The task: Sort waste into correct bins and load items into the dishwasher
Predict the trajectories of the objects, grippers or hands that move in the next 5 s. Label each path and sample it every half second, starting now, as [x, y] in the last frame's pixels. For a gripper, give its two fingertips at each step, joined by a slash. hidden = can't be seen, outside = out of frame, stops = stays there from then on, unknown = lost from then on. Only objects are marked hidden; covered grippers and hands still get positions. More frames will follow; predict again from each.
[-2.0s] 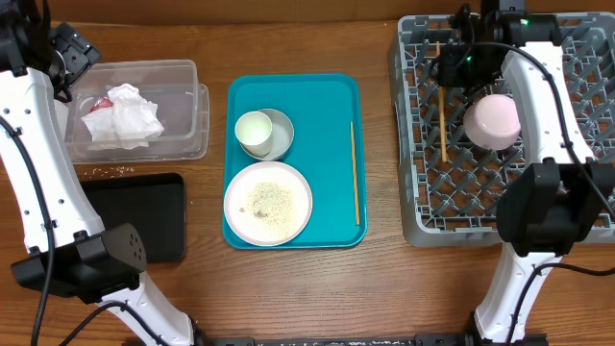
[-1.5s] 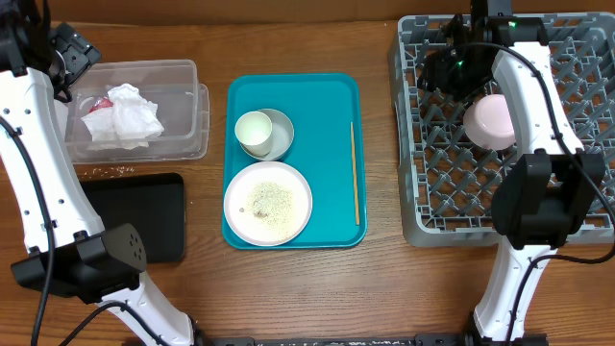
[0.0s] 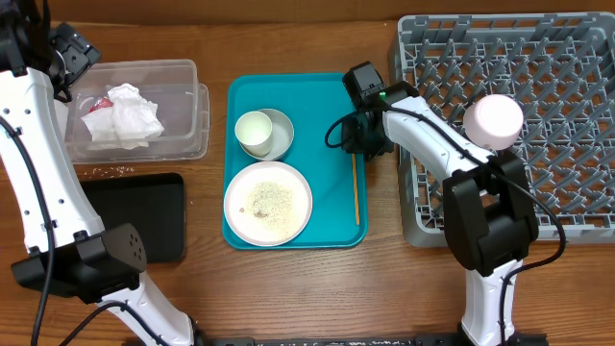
wooden chopstick: [355, 173] [355, 173] [355, 173] [355, 173] [355, 173] [352, 175] [381, 143] [419, 104] hidden hidden hidden
robot's right gripper: [353, 147]/[364, 148] [351, 145]/[363, 146] [347, 144]/[359, 145] [343, 149]/[354, 149] [348, 148]/[359, 148] [344, 154]/[353, 153] [350, 148]/[350, 148] [425, 73]/[425, 73] [417, 82]/[440, 83] [406, 85]/[438, 91] [324, 72]/[356, 79]

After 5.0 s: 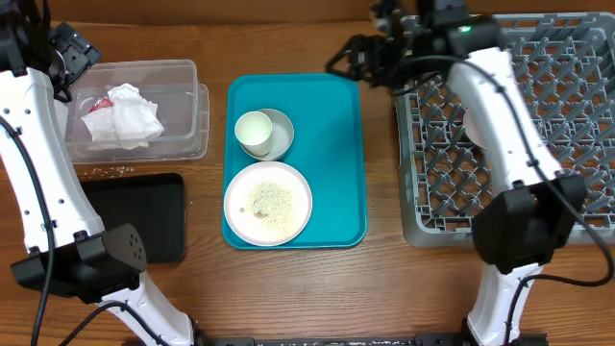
white cup: [254, 133] [254, 133] hidden hidden hidden hidden hidden [425, 41] [480, 31] [463, 33] [447, 34]
robot's right gripper: [324, 72]/[356, 79] [218, 124]/[264, 109] [233, 135]/[262, 125] [234, 142]/[260, 131] [243, 147]/[258, 140] [249, 138]/[249, 138] [293, 84]/[294, 84] [443, 24]/[444, 24] [482, 24]/[482, 25] [463, 28]/[463, 29] [442, 27]/[442, 27]

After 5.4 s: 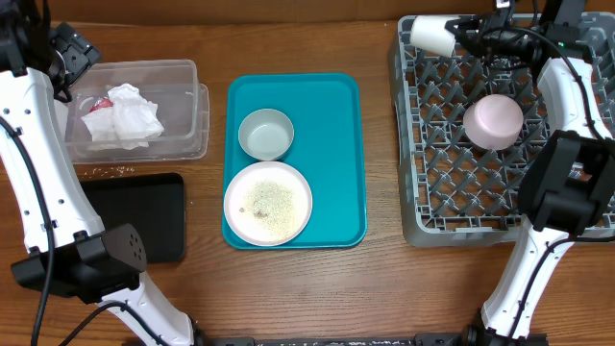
white cup: [433, 36] [434, 43] [434, 47] [436, 50] [448, 58] [451, 69] stops
robot's right gripper: [445, 26]/[445, 27] [445, 36]/[445, 36] [445, 39]/[444, 39] [452, 42]/[452, 44] [476, 48]/[475, 56] [512, 31]/[515, 39] [359, 51]/[392, 64] [271, 89]/[301, 85] [224, 142]/[250, 130] [231, 141]/[252, 133] [240, 153]/[257, 146]

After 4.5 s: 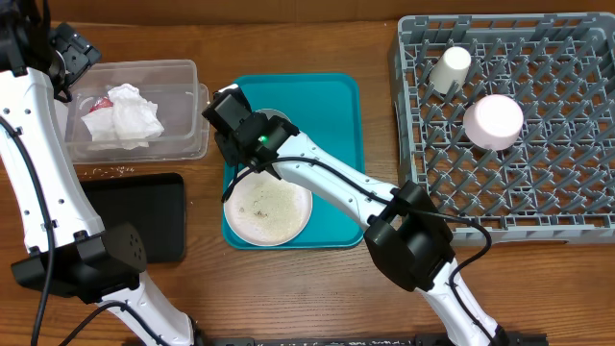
grey bowl: [266, 135] [271, 134] [275, 133] [322, 108] [424, 86] [486, 116] [504, 135] [513, 147] [489, 136] [474, 144] [465, 160]
robot's right gripper: [231, 141]/[252, 133] [240, 153]/[257, 146] [252, 150]/[254, 149] [274, 117]/[274, 116] [423, 66]/[423, 66] [459, 89]/[460, 90] [483, 92]/[484, 92] [492, 131]/[492, 131] [488, 113]/[489, 114] [473, 130]/[473, 130] [467, 140]/[467, 141]

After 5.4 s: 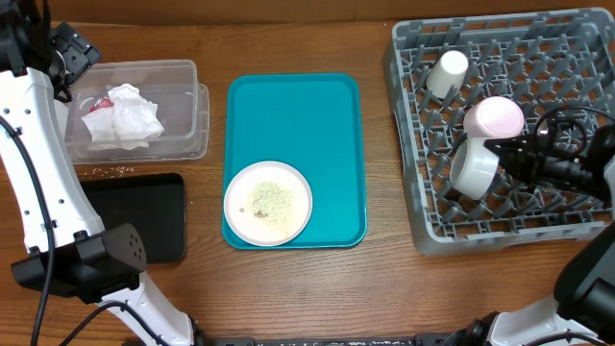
white cup: [447, 74] [440, 83] [438, 86] [438, 86] [438, 86] [438, 86] [438, 86] hidden hidden [441, 79] [445, 76]
grey bowl: [474, 168] [497, 188] [508, 202] [508, 202] [506, 203] [504, 204] [504, 205] [504, 205] [501, 203] [496, 201] [487, 199]
robot's right gripper: [484, 146]/[484, 146] [515, 152]/[522, 172] [536, 165]/[547, 183] [490, 190]/[495, 193] [515, 201]/[520, 204] [526, 173]/[530, 177] [408, 116]/[453, 126] [389, 135]/[434, 136] [392, 141]/[412, 141] [401, 132]/[407, 132] [399, 121]/[405, 122]

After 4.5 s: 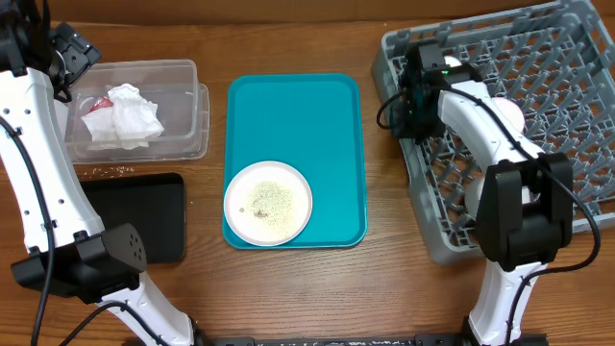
grey bowl: [496, 201] [487, 199] [480, 197] [480, 198] [480, 199] hidden hidden [480, 199] stops
robot's left gripper: [38, 104]/[79, 61] [38, 104]/[79, 61] [38, 104]/[79, 61] [38, 104]/[79, 61] [38, 104]/[79, 61] [38, 104]/[79, 61] [38, 104]/[79, 61] [38, 104]/[79, 61] [38, 104]/[79, 61] [51, 102]/[90, 59] [149, 101]/[178, 60]
robot's right gripper: [401, 132]/[407, 132] [399, 121]/[405, 122] [397, 115]/[406, 119] [385, 114]/[408, 131] [380, 82]/[416, 96] [291, 125]/[336, 117] [326, 91]/[375, 93] [483, 49]/[529, 81] [561, 70]/[607, 110] stops

